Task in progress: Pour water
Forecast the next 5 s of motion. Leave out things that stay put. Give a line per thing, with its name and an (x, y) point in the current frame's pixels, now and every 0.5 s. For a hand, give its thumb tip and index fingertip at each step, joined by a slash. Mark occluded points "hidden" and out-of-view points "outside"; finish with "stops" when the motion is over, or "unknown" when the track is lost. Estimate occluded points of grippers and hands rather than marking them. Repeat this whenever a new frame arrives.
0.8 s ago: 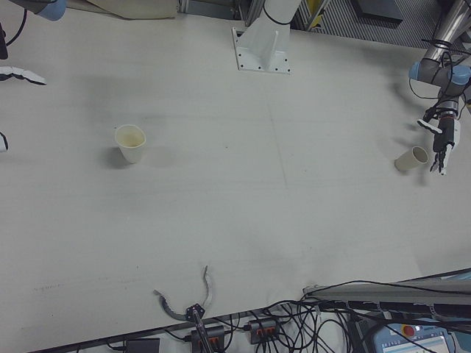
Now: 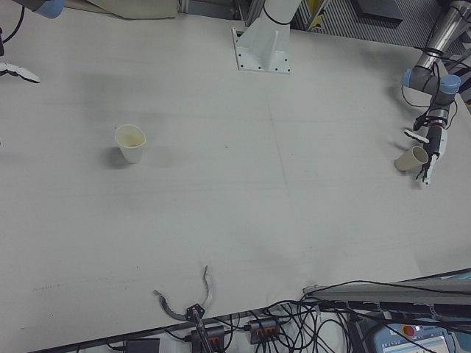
cream paper cup: (131, 143) (131, 143) (131, 143) (131, 143) (131, 143) (131, 143) (131, 143) (137, 143) (143, 142) (149, 142) (130, 91)
beige paper cup: (411, 159) (411, 159) (410, 159) (410, 158) (410, 158) (413, 156) (415, 154) (418, 153) (421, 152) (424, 151) (408, 145)
left robot hand: (40, 82)/(0, 146) (34, 78)/(0, 141) (26, 74)/(0, 136) (16, 70)/(0, 131) (16, 76)/(1, 135) (39, 104)/(6, 158) (91, 113)/(76, 165) (108, 116)/(105, 160) (125, 119)/(135, 155) (142, 122)/(164, 149) (122, 74)/(146, 97)
right robot hand: (404, 131)/(427, 184) (401, 133)/(425, 187) (399, 138)/(420, 184) (399, 145)/(413, 172) (400, 150)/(409, 164) (404, 148)/(412, 162) (406, 146)/(415, 160) (409, 146)/(418, 159) (412, 145)/(422, 158) (414, 144)/(425, 157) (397, 137)/(407, 151)

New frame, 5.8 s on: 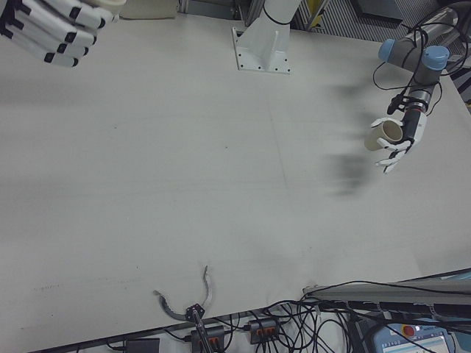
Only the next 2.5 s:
cream paper cup: (101, 12) (204, 48) (307, 84) hidden hidden (210, 91)
beige paper cup: (383, 135) (372, 130) (360, 125) (358, 124) (360, 125) (379, 132)
left robot hand: (92, 0)/(118, 18) (208, 36)/(236, 51) (325, 71)/(355, 85) (346, 89)/(376, 105) (326, 99)/(353, 118) (241, 82)/(269, 117)
right robot hand: (371, 126)/(378, 140) (360, 121)/(367, 136) (349, 116)/(357, 131) (348, 114)/(354, 129) (350, 114)/(355, 129) (369, 121)/(375, 136)

